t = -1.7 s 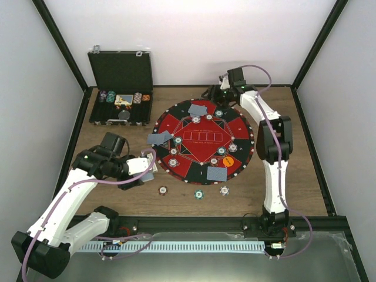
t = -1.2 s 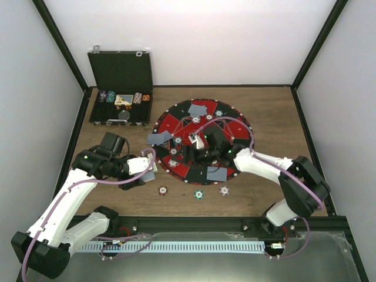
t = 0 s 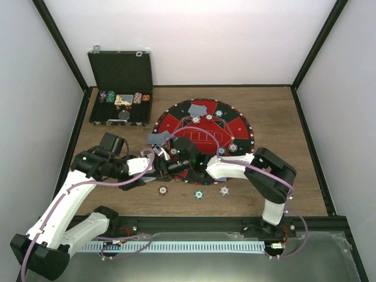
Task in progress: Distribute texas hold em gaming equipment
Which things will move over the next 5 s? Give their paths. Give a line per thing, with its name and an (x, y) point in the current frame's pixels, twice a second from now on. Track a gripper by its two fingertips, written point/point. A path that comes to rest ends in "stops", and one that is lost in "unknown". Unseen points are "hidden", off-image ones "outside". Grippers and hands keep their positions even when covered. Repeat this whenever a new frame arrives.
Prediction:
blue-backed playing card: (147, 175) (151, 174) (154, 173) (160, 168) (190, 163) (212, 170) (215, 175) stops
robot's right gripper: (141, 175)/(148, 179) (146, 173)/(151, 177) (153, 171)/(156, 172) (159, 169)/(160, 170) (193, 159)/(193, 159) (212, 169)/(213, 170) (221, 173)/(228, 176) (195, 159)/(207, 164) (152, 169)/(161, 173) (143, 173)/(151, 177) (145, 173)/(152, 177)

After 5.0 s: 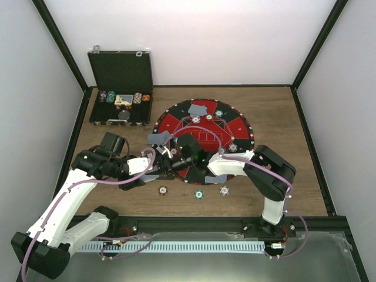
red ace playing card: (149, 175) (157, 171) (171, 147) (184, 128) (186, 131) (189, 134) (187, 136) stops
robot's right gripper: (146, 173)/(153, 177) (156, 170)/(158, 171) (170, 163)/(170, 163) (188, 126)/(188, 126) (189, 131)/(190, 129) (185, 150)/(194, 136) (188, 147)/(202, 136) (183, 140)/(186, 139) (186, 140)/(189, 141) (172, 137)/(184, 139) (157, 169)/(166, 171)

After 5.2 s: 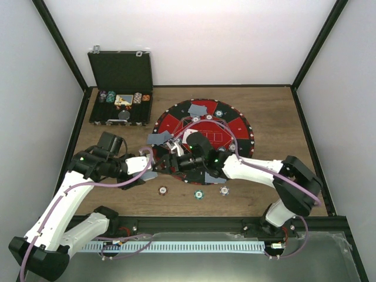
playing card with a few black pips: (147, 173) (148, 174) (151, 172) (159, 167) (170, 157) (184, 136) hidden (192, 135) (193, 136) stops
robot's right gripper: (152, 170)/(161, 172) (140, 172)/(148, 174) (145, 170)/(151, 173) (156, 165)/(158, 166) (166, 158)/(166, 158) (182, 123)/(182, 123) (192, 129)/(192, 128) (190, 141)/(198, 131) (187, 147)/(200, 135) (175, 140)/(191, 140) (157, 166)/(168, 169)

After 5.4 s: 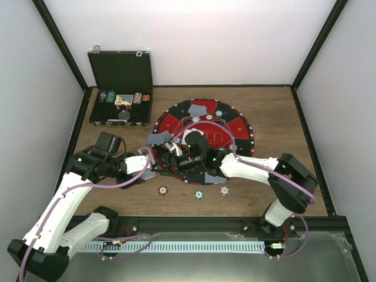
playing card with many black pips: (146, 173) (147, 173) (151, 171) (158, 164) (172, 151) (196, 127) hidden (197, 136) hidden (201, 141) (201, 141)
robot's right gripper: (151, 170)/(160, 174) (139, 174)/(147, 178) (149, 169)/(155, 172) (156, 165)/(158, 166) (171, 154)/(172, 154) (203, 125)/(203, 125) (207, 126)/(207, 126) (198, 141)/(200, 138) (186, 148)/(200, 136) (195, 141)/(210, 142) (199, 144)/(213, 147)

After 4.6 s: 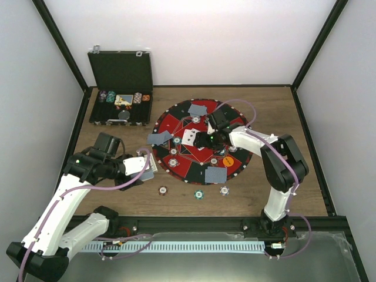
blue-backed playing card: (145, 174) (145, 174) (145, 174) (145, 173) (146, 173) (146, 172) (146, 172) (148, 171) (152, 168) (157, 165) (163, 160)
robot's right gripper: (194, 144)/(209, 146) (200, 143)/(213, 147) (199, 136)/(211, 140) (199, 133)/(211, 137) (171, 143)/(182, 146) (156, 165)/(165, 168) (142, 170)/(149, 173) (138, 172)/(144, 175) (146, 170)/(151, 174) (153, 166)/(157, 168) (160, 162)/(161, 162)

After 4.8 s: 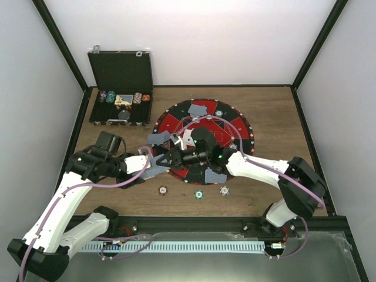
blue-backed playing card: (159, 164) (169, 155) (200, 140) (214, 137) stops
blue-backed playing card: (146, 172) (146, 172) (146, 172) (146, 173) (146, 173) (146, 173) (146, 172) (146, 171) (147, 171) (153, 167) (156, 163)
robot's right gripper: (157, 163)/(160, 164) (171, 155)/(171, 155) (210, 133)/(210, 133) (218, 135)/(219, 135) (221, 130)/(229, 134) (182, 127)/(193, 131) (149, 165)/(158, 167) (141, 171)/(150, 174) (143, 169)/(149, 172) (152, 164)/(157, 166) (160, 160)/(160, 160)

